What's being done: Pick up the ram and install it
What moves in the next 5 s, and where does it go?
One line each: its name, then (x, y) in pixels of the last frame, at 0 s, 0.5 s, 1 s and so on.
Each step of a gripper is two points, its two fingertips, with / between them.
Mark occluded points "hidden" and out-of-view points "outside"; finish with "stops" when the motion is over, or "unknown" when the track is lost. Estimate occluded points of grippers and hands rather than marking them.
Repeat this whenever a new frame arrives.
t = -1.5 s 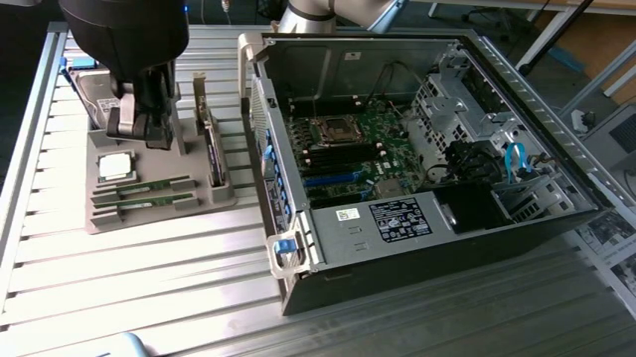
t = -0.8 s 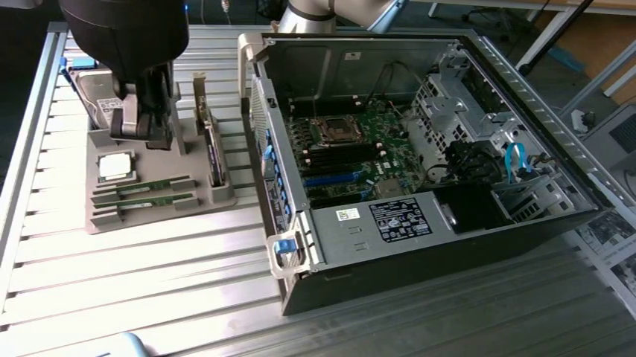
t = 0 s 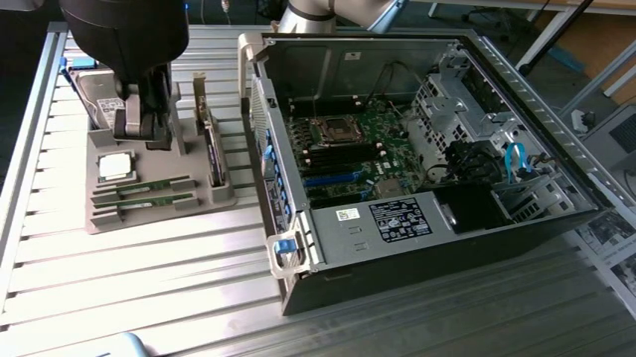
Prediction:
gripper: (162, 143)/(162, 143) (162, 143)/(162, 143) (162, 143)/(162, 144) (162, 143)/(162, 144) (162, 144)/(162, 144) (162, 144)/(162, 144) (162, 144)/(162, 144) (162, 142)/(162, 147) (162, 139)/(162, 149) (162, 137)/(162, 151) (161, 131)/(162, 156)

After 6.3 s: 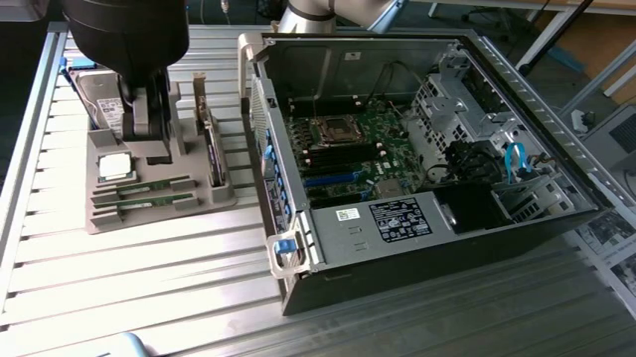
gripper: (162, 132)/(162, 158) (162, 134)/(163, 159) (163, 136)/(163, 161) (163, 138)/(164, 163) (164, 140)/(165, 165) (164, 142)/(165, 167) (165, 144)/(166, 169) stops

